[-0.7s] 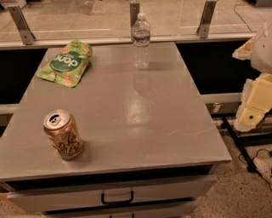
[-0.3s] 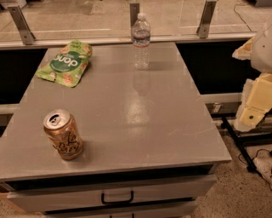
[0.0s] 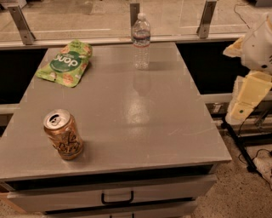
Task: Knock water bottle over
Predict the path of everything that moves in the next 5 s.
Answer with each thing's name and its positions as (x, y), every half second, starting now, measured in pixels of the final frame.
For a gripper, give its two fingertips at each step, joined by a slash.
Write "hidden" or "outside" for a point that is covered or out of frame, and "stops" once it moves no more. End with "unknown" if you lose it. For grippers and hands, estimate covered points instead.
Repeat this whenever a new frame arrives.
clear plastic water bottle: (142, 43) (142, 43) (142, 43) (142, 43) (142, 43) (142, 43) (140, 43) (130, 71) (138, 82) (152, 85) (163, 90)
robot gripper with yellow fingers: (230, 122)/(224, 53) (209, 99)/(210, 41) (187, 77)/(197, 31) (171, 66)/(185, 27) (158, 60)/(173, 28) (148, 58)/(160, 31) (138, 61)/(146, 31) (132, 66)/(133, 34) (132, 69)/(130, 37) (137, 72)/(135, 38) (153, 69)/(152, 31)

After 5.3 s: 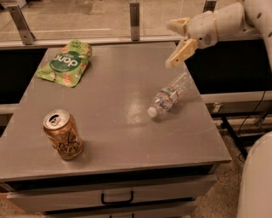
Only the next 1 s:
clear plastic water bottle: (171, 94) (187, 103) (214, 118)
robot gripper with yellow fingers: (167, 65)/(166, 24) (192, 64)/(190, 18) (212, 64)/(211, 13)

